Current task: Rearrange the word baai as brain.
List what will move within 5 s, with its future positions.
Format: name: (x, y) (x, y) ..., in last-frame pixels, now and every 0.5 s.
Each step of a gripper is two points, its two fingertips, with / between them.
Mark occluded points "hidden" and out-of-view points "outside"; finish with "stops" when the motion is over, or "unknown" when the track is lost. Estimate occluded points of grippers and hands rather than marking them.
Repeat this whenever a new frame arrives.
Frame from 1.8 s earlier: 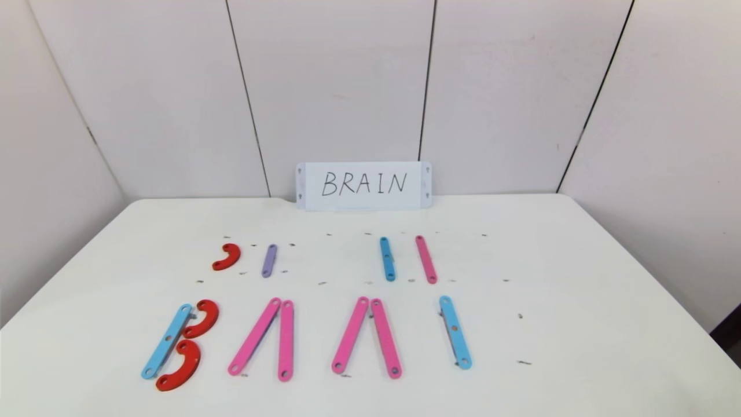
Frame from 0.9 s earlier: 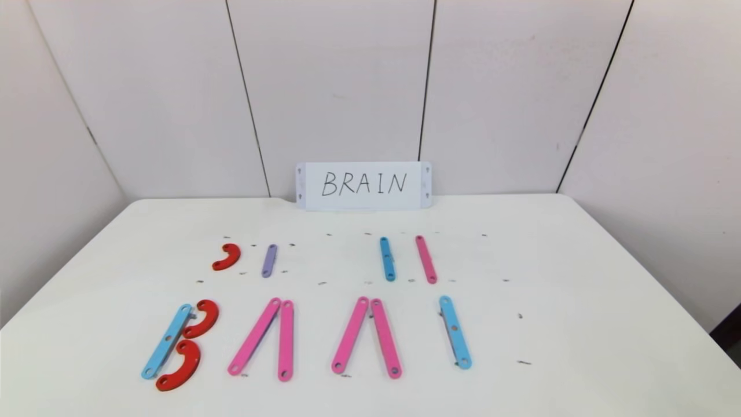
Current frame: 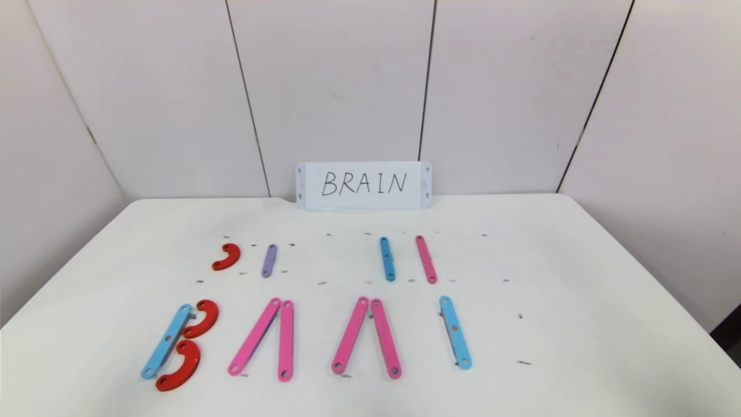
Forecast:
robot's left gripper: outside (64, 116)/(129, 117) (146, 153)/(202, 158) (168, 176)/(221, 182) (164, 225)/(216, 244) (187, 261)/(235, 285) (192, 296)/(238, 322) (209, 308)/(253, 334) (224, 318)/(267, 344) (229, 320)/(273, 345) (241, 328)/(260, 338)
robot's right gripper: outside outside (588, 93)/(642, 85) (510, 132)/(558, 121) (486, 153)/(532, 141) (480, 161)/(525, 148) stops

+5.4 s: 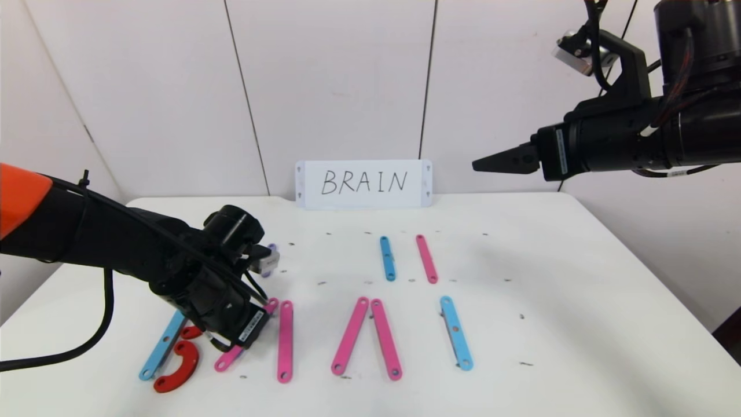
long pink strip: (247, 335) (253, 310) (270, 264) (292, 256) (302, 263) (307, 262) stops
robot's left gripper: (247, 331)/(254, 334) (253, 307)/(260, 310) (270, 259)/(278, 260) (292, 254)/(299, 254) (301, 258)/(307, 258) (305, 258)/(312, 258) (306, 258)/(313, 258) (296, 258)/(324, 257) (286, 247)/(333, 244) (276, 229)/(330, 225) (256, 259)/(319, 253)
robot's right gripper: (481, 161)/(526, 148) (483, 162)/(529, 149) (488, 157)/(534, 144) (488, 158)/(534, 145) (488, 158)/(533, 145) (488, 159)/(533, 146) (487, 160)/(532, 147) (487, 160)/(532, 147) (489, 158)/(534, 145) (493, 155)/(538, 143) (495, 153)/(541, 141)

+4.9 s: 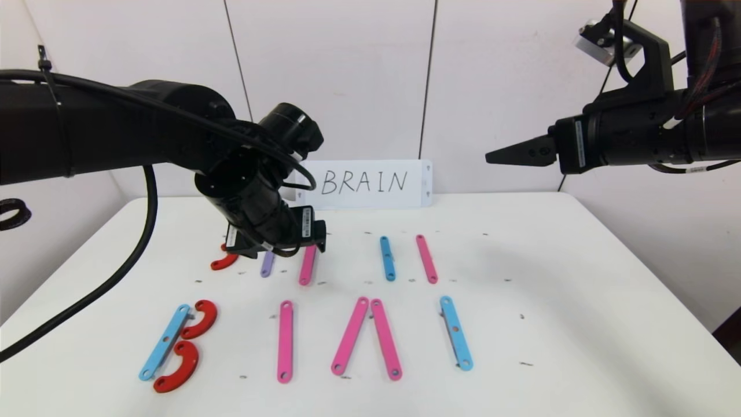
long pink strip: (286, 341) (286, 341) (286, 341) (286, 341) (286, 341) (286, 334) (294, 295) (313, 252) (334, 253) (348, 255) (348, 259)
robot's left gripper: (259, 253)/(321, 247) (253, 299)/(316, 294) (255, 328)/(315, 324) (256, 337)/(311, 333) (279, 338)/(293, 337) (281, 337)/(290, 337) (288, 292)/(296, 292) (314, 236)/(323, 236) (339, 241)/(346, 241) (345, 251)/(351, 251) (346, 257)/(352, 257)

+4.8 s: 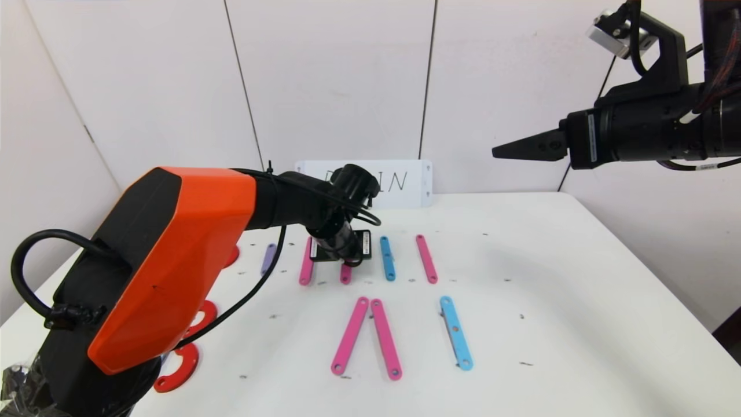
robot's left gripper: (345, 256)/(352, 256) (343, 258)/(355, 257) (328, 250)/(370, 248) (312, 212)/(364, 209) (273, 199)/(331, 197) (266, 213)/(322, 212) (277, 239)/(326, 238) (281, 254)/(327, 253) (290, 256)/(322, 255) (303, 256)/(309, 256) (302, 250)/(309, 250)

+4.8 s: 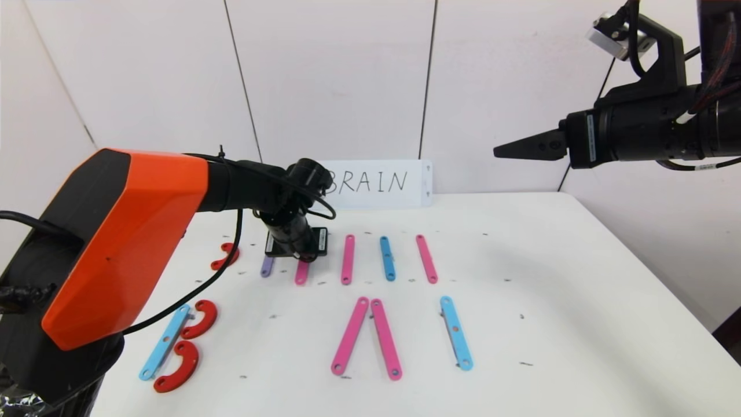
long pink strip: (304, 259) (297, 230) (273, 227) (255, 273) (248, 320) (251, 335) (252, 340) stops
robot's left gripper: (303, 255)/(310, 255) (297, 228)/(304, 228) (272, 213)/(281, 213) (250, 266)/(259, 267) (249, 312)/(257, 313) (252, 331)/(261, 331) (253, 333)/(261, 333) (252, 335)/(260, 336) (252, 336)/(260, 336) (252, 335)/(261, 335) (237, 334)/(276, 336)

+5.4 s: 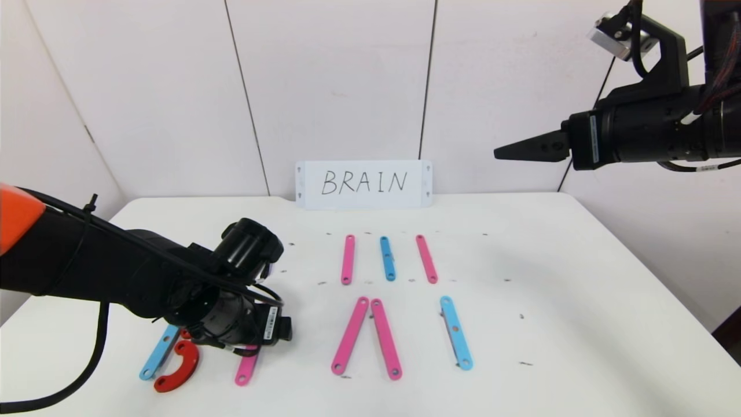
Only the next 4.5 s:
robot's left gripper: (229, 333)/(286, 335) (227, 300)/(286, 301) (194, 233)/(256, 232) (177, 204)/(236, 202) (187, 224)/(237, 219) (199, 245)/(246, 241) (205, 255)/(251, 252) (207, 259)/(252, 255) (221, 259)/(239, 258) (227, 259)/(234, 258)

